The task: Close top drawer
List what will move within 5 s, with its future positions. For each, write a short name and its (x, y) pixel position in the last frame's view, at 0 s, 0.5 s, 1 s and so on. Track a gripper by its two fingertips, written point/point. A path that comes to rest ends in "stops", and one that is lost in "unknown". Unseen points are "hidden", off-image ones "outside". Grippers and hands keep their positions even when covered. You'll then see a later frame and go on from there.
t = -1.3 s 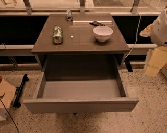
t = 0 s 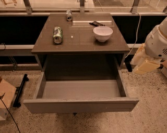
grey wooden drawer: (81, 83) (81, 83) (81, 83) (81, 83) (81, 83) (81, 83) (81, 83) (81, 83) (81, 80) (81, 77) (81, 77)
robot gripper with yellow fingers: (131, 63)/(133, 72) (130, 77)/(132, 82) (128, 89)/(129, 92) (126, 96)/(128, 99) (124, 98)/(125, 102) (120, 104)/(122, 108) (118, 110)/(119, 113) (115, 109)/(117, 112) (113, 106)/(115, 109) (112, 104)/(114, 107) (111, 102)/(112, 105)

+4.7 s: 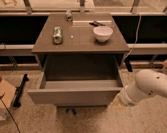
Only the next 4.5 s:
grey wooden drawer: (81, 77) (81, 77) (81, 75) (81, 72) (81, 68) (81, 68) (82, 66) (81, 64) (81, 63) (82, 62)
robot gripper with yellow fingers: (112, 104)/(114, 107) (111, 100)/(112, 103) (111, 97)/(111, 99) (111, 93)/(111, 96) (111, 86)/(112, 89) (109, 84)/(109, 86) (107, 82)/(107, 84) (106, 81)/(106, 83) (105, 77)/(104, 79) (102, 74)/(102, 76)

